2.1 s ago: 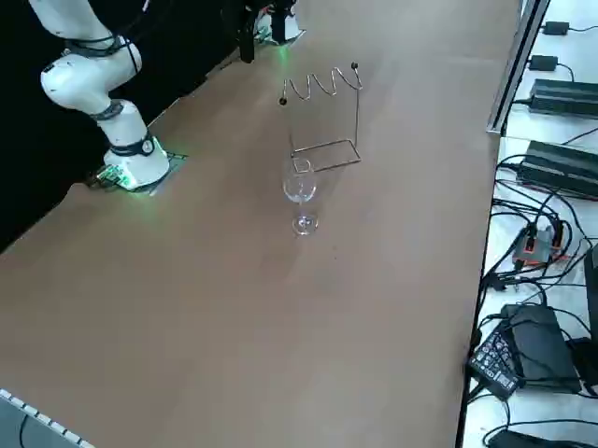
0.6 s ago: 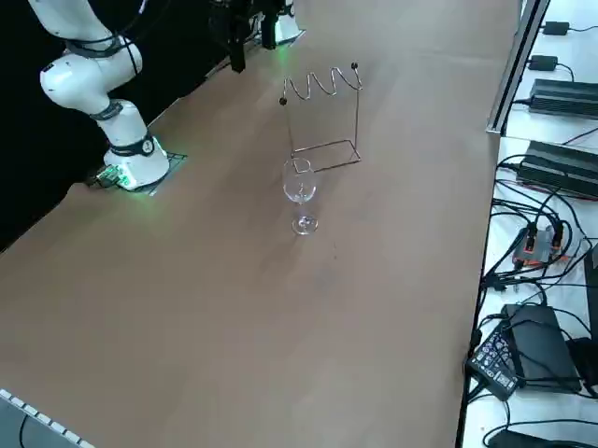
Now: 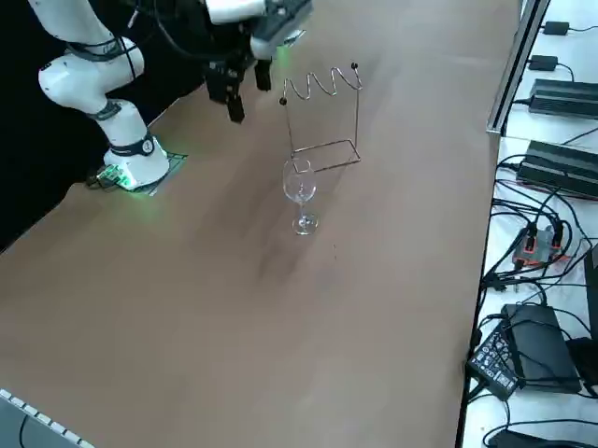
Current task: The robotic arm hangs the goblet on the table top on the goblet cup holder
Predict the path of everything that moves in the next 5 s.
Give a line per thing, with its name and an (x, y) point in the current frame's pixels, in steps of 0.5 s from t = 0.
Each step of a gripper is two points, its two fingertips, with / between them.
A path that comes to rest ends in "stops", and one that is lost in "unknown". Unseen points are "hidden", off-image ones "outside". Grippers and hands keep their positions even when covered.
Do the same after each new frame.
black robot gripper: (238, 121)/(264, 90) (251, 168)/(278, 132) (266, 216)/(284, 174) (273, 226)/(289, 188) (279, 237)/(295, 203) (276, 243)/(289, 206) (276, 245)/(282, 206) (277, 246)/(275, 206) stops

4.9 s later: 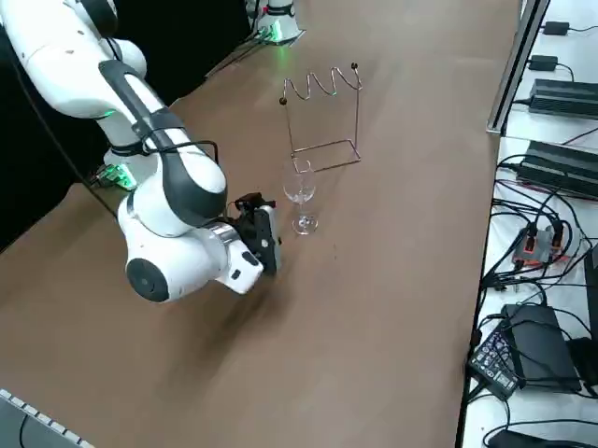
black robot gripper: (280, 242)/(275, 203) (271, 240)/(276, 201) (261, 239)/(277, 199) (259, 240)/(274, 199) (259, 241)/(269, 201) (267, 242)/(264, 204) (282, 241)/(261, 208) (291, 239)/(267, 211) (299, 236)/(272, 213) (306, 234)/(277, 214) (311, 232)/(282, 213)

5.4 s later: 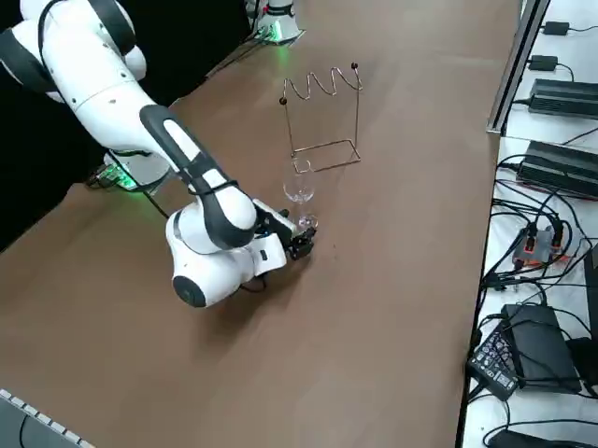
black robot gripper: (315, 231)/(286, 212) (318, 226)/(289, 209) (321, 222)/(292, 205) (324, 219)/(295, 203) (327, 218)/(298, 203) (330, 217)/(301, 203) (332, 217)/(303, 202) (334, 217)/(306, 202) (335, 216)/(309, 202) (333, 215)/(311, 204) (332, 214)/(314, 205)

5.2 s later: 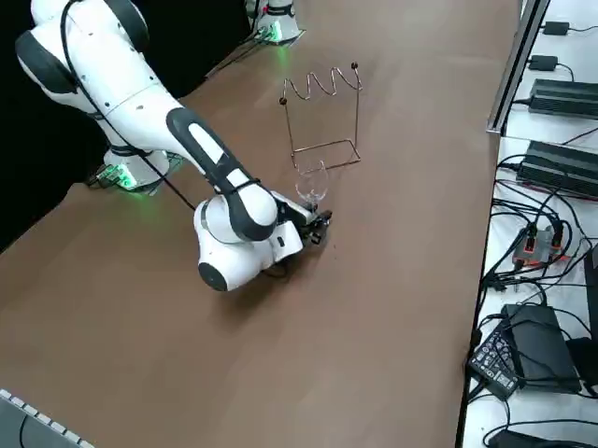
clear glass goblet: (312, 195) (315, 196) (316, 196) (315, 197) (312, 204) (309, 212) (312, 211) (318, 207) (326, 202) (335, 197) (335, 198)
black robot gripper: (331, 214)/(315, 206) (328, 213)/(317, 208) (327, 213)/(319, 208) (327, 214)/(319, 209) (324, 223)/(315, 218) (320, 232)/(312, 227) (323, 233)/(315, 228) (327, 230)/(320, 225) (331, 228)/(324, 222) (335, 225)/(329, 219) (333, 225)/(327, 218)

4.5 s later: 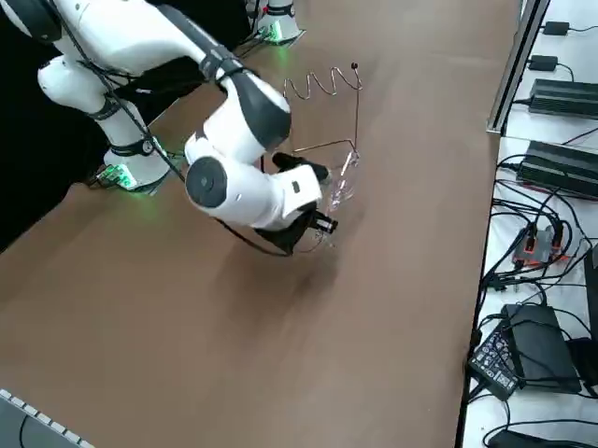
clear glass goblet: (335, 197) (335, 198) (336, 200) (337, 202) (334, 196) (330, 191) (327, 186) (322, 175) (325, 162) (327, 149) (331, 137)
black robot gripper: (335, 225)/(329, 219) (333, 225)/(327, 218) (330, 224)/(325, 217) (328, 224)/(323, 216) (318, 212)/(316, 204) (307, 199)/(310, 193) (297, 187)/(303, 181) (291, 170)/(298, 165) (297, 150)/(305, 146) (304, 129)/(312, 126) (312, 112)/(321, 109)

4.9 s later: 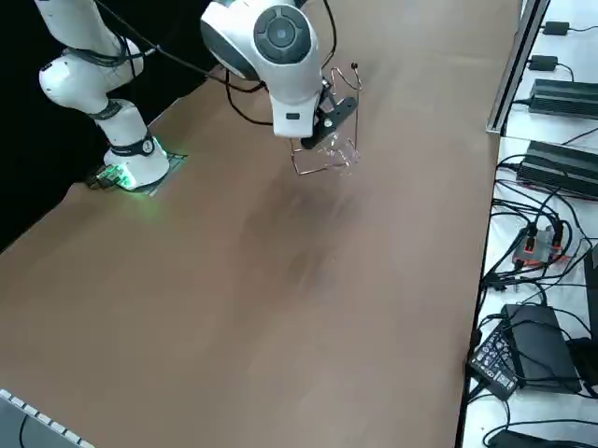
clear glass goblet: (329, 139) (336, 131) (344, 122) (351, 115) (357, 110) (363, 105) (365, 103) (364, 104) (362, 104) (359, 102) (355, 96)
black robot gripper: (309, 114)/(318, 111) (321, 105)/(329, 103) (332, 96)/(341, 95) (343, 88)/(351, 89) (351, 84)/(359, 86) (357, 81)/(365, 83) (359, 79)/(368, 81) (358, 80)/(367, 82) (357, 81)/(366, 83) (355, 79)/(364, 81) (352, 74)/(361, 76)

